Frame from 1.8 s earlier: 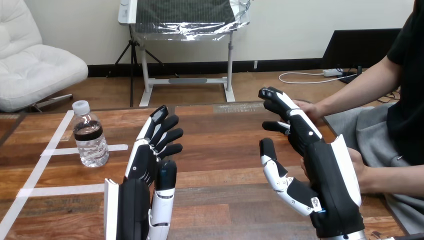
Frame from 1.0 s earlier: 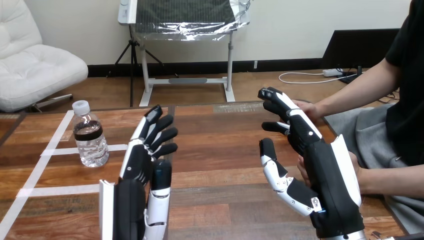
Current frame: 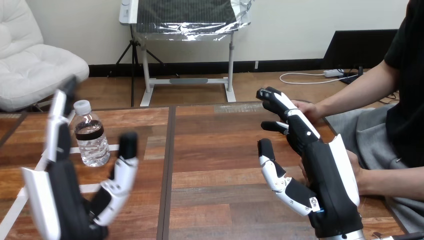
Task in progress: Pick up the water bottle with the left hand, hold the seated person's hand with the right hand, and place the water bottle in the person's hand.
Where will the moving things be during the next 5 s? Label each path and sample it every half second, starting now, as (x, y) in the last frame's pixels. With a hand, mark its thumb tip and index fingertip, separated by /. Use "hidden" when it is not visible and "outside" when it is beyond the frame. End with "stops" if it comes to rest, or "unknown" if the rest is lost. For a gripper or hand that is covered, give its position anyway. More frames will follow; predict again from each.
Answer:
left robot hand: (129, 134)/(73, 78) (117, 119)/(52, 60) (108, 108)/(35, 47) (107, 105)/(28, 50) (118, 110)/(36, 68) (125, 113)/(52, 79) (126, 109)/(60, 79) (128, 106)/(63, 78) (126, 106)/(61, 82) (119, 107)/(52, 84) (113, 106)/(46, 84)
right robot hand: (264, 141)/(258, 93) (262, 141)/(257, 94) (261, 140)/(255, 93) (261, 139)/(255, 91) (261, 139)/(255, 91) (260, 137)/(255, 90) (260, 134)/(253, 88) (260, 132)/(253, 86) (260, 132)/(253, 86) stops

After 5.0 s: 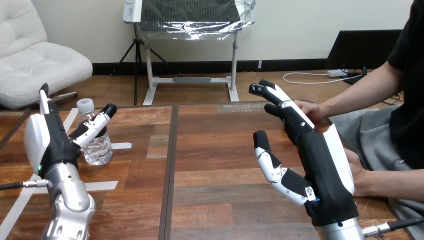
clear water bottle with white cap: (93, 135) (93, 135) (93, 135) (93, 135) (94, 134) (96, 134) (96, 133) (96, 134) (97, 135) (102, 136) (106, 138)
left robot hand: (113, 106)/(46, 84) (115, 109)/(49, 87) (119, 116)/(56, 92) (125, 123)/(68, 96) (129, 122)/(79, 94) (132, 119)/(87, 91) (133, 118)/(89, 89) (131, 118)/(88, 89) (126, 117)/(87, 90) (123, 120)/(90, 95) (121, 124)/(94, 101)

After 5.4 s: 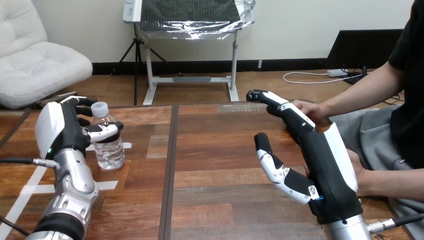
clear water bottle with white cap: (107, 138) (110, 139) (110, 139) (110, 139) (110, 139) (115, 141) (121, 143) (125, 146) stops
left robot hand: (122, 125)/(95, 103) (125, 131)/(97, 109) (127, 137)/(98, 111) (131, 145)/(96, 118) (132, 144)/(97, 120) (133, 145)/(102, 121) (137, 143)/(109, 120) (141, 142)/(113, 122) stops
right robot hand: (260, 135)/(248, 96) (260, 135)/(248, 97) (260, 135)/(248, 97) (260, 136)/(247, 100) (258, 139)/(246, 102) (259, 140)/(247, 104) (261, 139)/(249, 104) (264, 138)/(252, 104) stops

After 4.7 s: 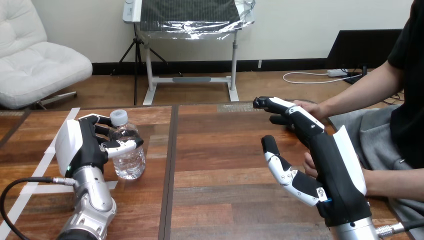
clear water bottle with white cap: (125, 147) (127, 147) (138, 149) (152, 149) (161, 145) (165, 139) (172, 136) (178, 128) (182, 122) (186, 125) (183, 128)
left robot hand: (142, 141)/(114, 123) (144, 143)/(116, 124) (151, 143)/(121, 126) (163, 142)/(131, 127) (172, 138)/(140, 124) (176, 132)/(143, 118) (183, 127)/(148, 113) (189, 119)/(152, 103) (195, 114)/(157, 96) (199, 117)/(161, 99) (195, 122)/(158, 103)
right robot hand: (267, 137)/(254, 103) (267, 137)/(254, 103) (267, 137)/(254, 103) (266, 138)/(254, 102) (266, 138)/(255, 102) (263, 141)/(254, 103) (258, 149)/(254, 106) (272, 180)/(273, 117) (303, 192)/(301, 121) (324, 189)/(319, 121) (339, 191)/(335, 127)

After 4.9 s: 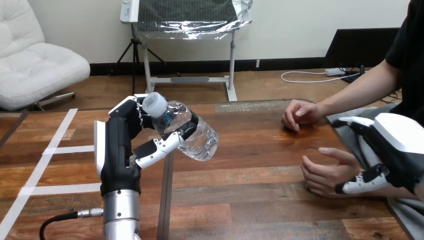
right robot hand: (336, 189)/(333, 124) (350, 198)/(343, 137) (361, 212)/(350, 152) (369, 220)/(356, 162) (372, 218)/(359, 164) (374, 213)/(362, 161) (376, 210)/(364, 161) (378, 207)/(365, 163) (379, 205)/(365, 166) (377, 205)/(365, 166) (375, 205)/(366, 165)

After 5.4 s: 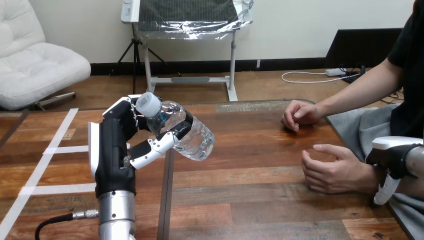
right robot hand: (374, 204)/(366, 164) (372, 204)/(364, 164) (368, 202)/(363, 163) (368, 200)/(365, 164) (364, 200)/(361, 164) (362, 200)/(361, 162) stops
human hand on the right: (314, 147)/(303, 151) (313, 149)/(303, 154) (313, 150)/(303, 154) (312, 150)/(303, 154) (310, 149)/(301, 153) (309, 150)/(301, 153) (311, 148)/(304, 150) (317, 139)/(308, 142) (320, 136)/(310, 139) stops

